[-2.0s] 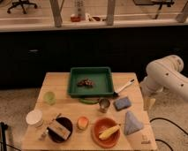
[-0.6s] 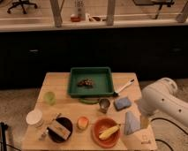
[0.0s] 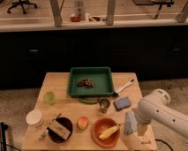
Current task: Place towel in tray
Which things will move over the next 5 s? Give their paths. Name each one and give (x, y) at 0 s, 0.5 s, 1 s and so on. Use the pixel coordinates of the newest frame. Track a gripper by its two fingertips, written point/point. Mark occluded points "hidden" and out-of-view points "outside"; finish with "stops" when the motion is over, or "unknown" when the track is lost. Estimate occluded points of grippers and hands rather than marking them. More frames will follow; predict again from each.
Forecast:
robot's right gripper: (139, 131)/(132, 108) (138, 134)/(131, 111) (138, 135)/(131, 113) (138, 136)/(131, 115) (138, 137)/(131, 116) (138, 138)/(131, 117) (139, 138)/(132, 117) stops

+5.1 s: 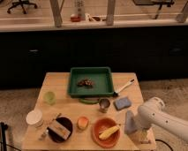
blue folded towel: (132, 124) (132, 124) (131, 126) (131, 126) (131, 126) (131, 126) (131, 125) (128, 121) (125, 117) (121, 113) (118, 109)
robot's right gripper: (139, 138)/(132, 118) (140, 139)/(133, 119) (137, 138)/(128, 118) (138, 138)/(130, 118) (135, 131)/(132, 124) (134, 128)/(134, 127) (136, 123)/(136, 122) (136, 118)/(135, 117) (136, 114)/(136, 113) (134, 109)/(133, 107) (130, 104)/(129, 103)

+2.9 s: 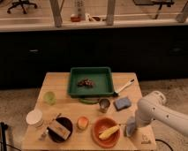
blue folded towel: (132, 126) (128, 122) (125, 118) (122, 114) (119, 110) (116, 105) (112, 101) (109, 97) (106, 93) (103, 89) (100, 85)
robot's right gripper: (136, 124)/(136, 123) (136, 119)/(135, 118) (137, 115)/(136, 113) (134, 110)/(134, 108) (130, 105)/(130, 104) (126, 101)/(126, 99) (122, 96)/(121, 95) (114, 91)/(113, 90) (108, 87)/(107, 86) (106, 84)/(105, 83) (103, 82)/(102, 81)

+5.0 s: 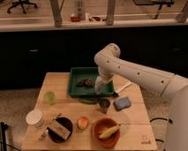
robot's right gripper: (103, 82)/(102, 81) (101, 81)/(100, 80) (100, 80)/(99, 79) stops

